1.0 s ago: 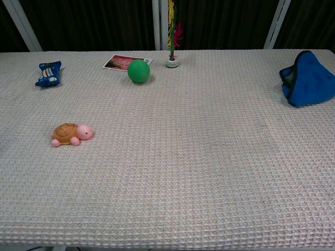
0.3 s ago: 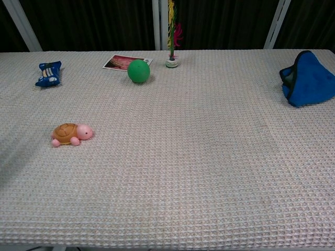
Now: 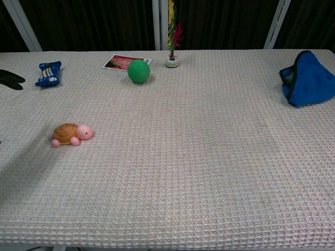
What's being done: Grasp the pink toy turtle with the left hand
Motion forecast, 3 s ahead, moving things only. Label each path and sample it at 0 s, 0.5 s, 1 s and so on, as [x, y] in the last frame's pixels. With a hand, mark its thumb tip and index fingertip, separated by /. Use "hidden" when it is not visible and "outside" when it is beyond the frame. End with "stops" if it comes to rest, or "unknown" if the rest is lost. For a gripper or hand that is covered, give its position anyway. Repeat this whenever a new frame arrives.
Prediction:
left hand: [1, 142]/[25, 81] [52, 135]/[69, 101] [61, 138]/[73, 115] [63, 137]/[65, 124] [64, 139]/[68, 126] [66, 141]/[68, 126] [68, 138]/[62, 127]

